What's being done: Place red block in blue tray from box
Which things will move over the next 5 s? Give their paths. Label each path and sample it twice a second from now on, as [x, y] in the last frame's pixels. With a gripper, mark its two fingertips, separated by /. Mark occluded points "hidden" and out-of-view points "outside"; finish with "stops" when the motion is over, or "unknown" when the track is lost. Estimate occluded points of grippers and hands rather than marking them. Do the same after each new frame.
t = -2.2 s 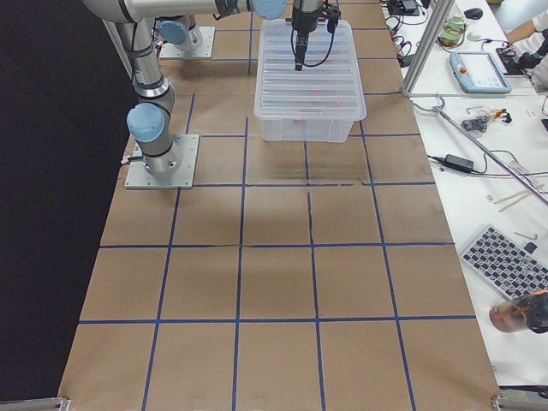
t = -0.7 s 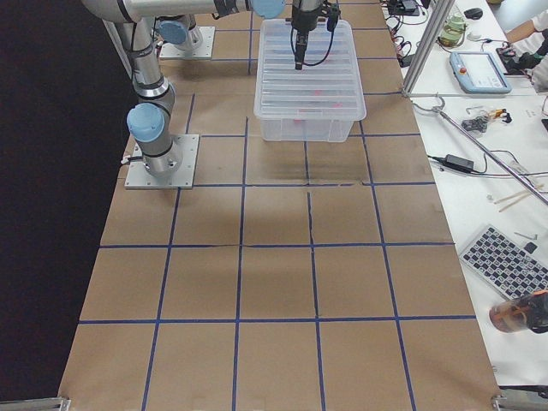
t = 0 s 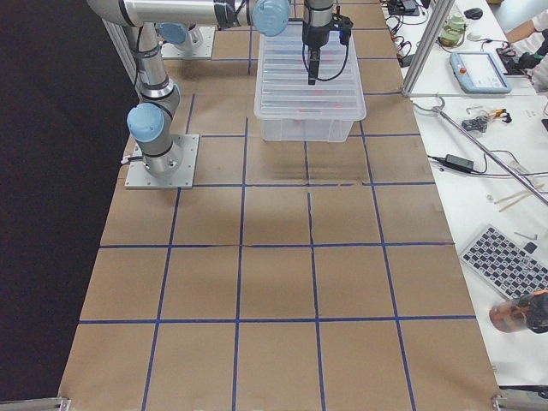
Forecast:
clear ribbed plastic lid: [308, 66] [308, 66] [308, 66] [308, 66] [308, 67] [309, 73] [309, 78] [309, 84] [309, 89] [308, 95] [308, 98]
robot's right gripper: [312, 66]/[311, 84] [316, 80]/[315, 99] [316, 103]/[315, 122] [309, 115]/[308, 133] [307, 117]/[307, 135] [307, 125]/[308, 144] [307, 129]/[309, 148] [306, 136]/[309, 156] [305, 145]/[308, 165] [303, 152]/[307, 173] [303, 155]/[308, 175]

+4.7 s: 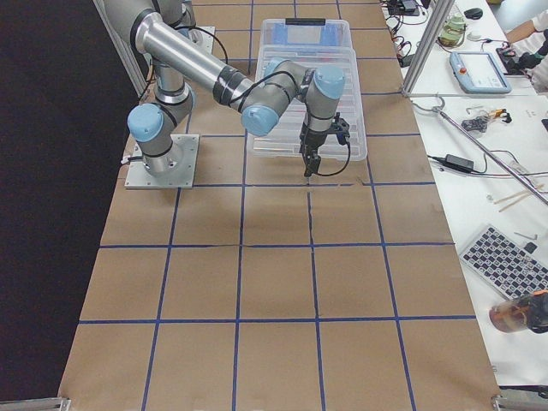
robot's left gripper: outside outside outside [312, 16]/[292, 18] [312, 40]/[293, 41] [312, 55]/[294, 55] [311, 63]/[295, 62] [307, 64]/[300, 64] [311, 44]/[303, 44] [312, 12]/[304, 13] outside
robot's right gripper: [302, 154]/[307, 175] [305, 154]/[310, 175] [320, 136]/[326, 157] [322, 88]/[325, 105] [310, 53]/[310, 70] [305, 50]/[304, 67] stops

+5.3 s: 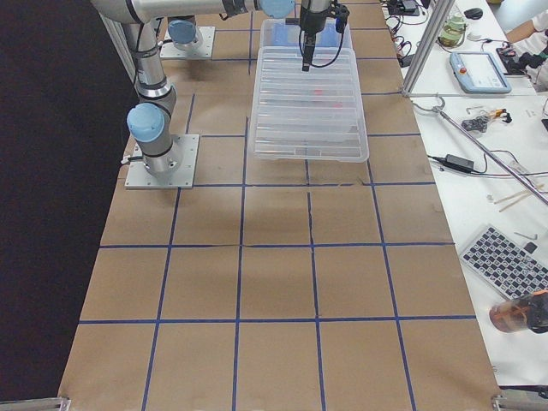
clear ribbed plastic lid: [308, 100] [308, 100] [308, 100] [308, 100] [308, 100] [308, 100] [308, 99] [308, 96] [308, 90] [308, 83] [309, 77]
robot's left gripper: outside outside [304, 25]/[297, 25] [303, 35]/[296, 35] [305, 33]/[295, 33] [309, 15]/[292, 15] outside outside outside outside outside
robot's right gripper: [307, 53]/[305, 70] [312, 72]/[311, 90] [315, 109]/[316, 131] [316, 148]/[317, 171] [304, 168]/[304, 191] [297, 170]/[297, 192] [295, 164]/[294, 187] [295, 159]/[293, 182] [296, 148]/[296, 170] [298, 139]/[298, 160] [298, 134]/[298, 155]

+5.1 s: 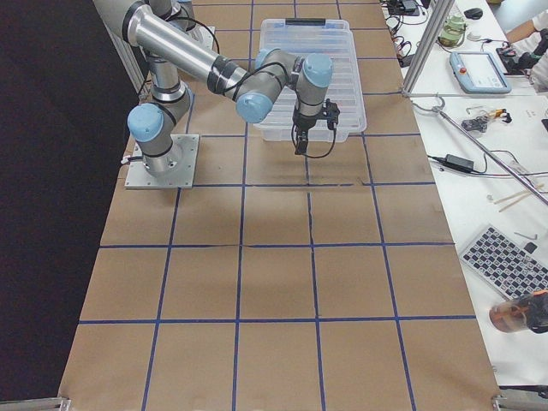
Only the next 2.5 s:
clear ribbed plastic lid: [309, 76] [309, 72] [309, 69] [308, 67] stops
robot's right gripper: [298, 133]/[298, 154] [298, 127]/[299, 148] [299, 122]/[299, 142] [300, 119]/[301, 139] [308, 116]/[310, 136] [310, 90]/[310, 109]

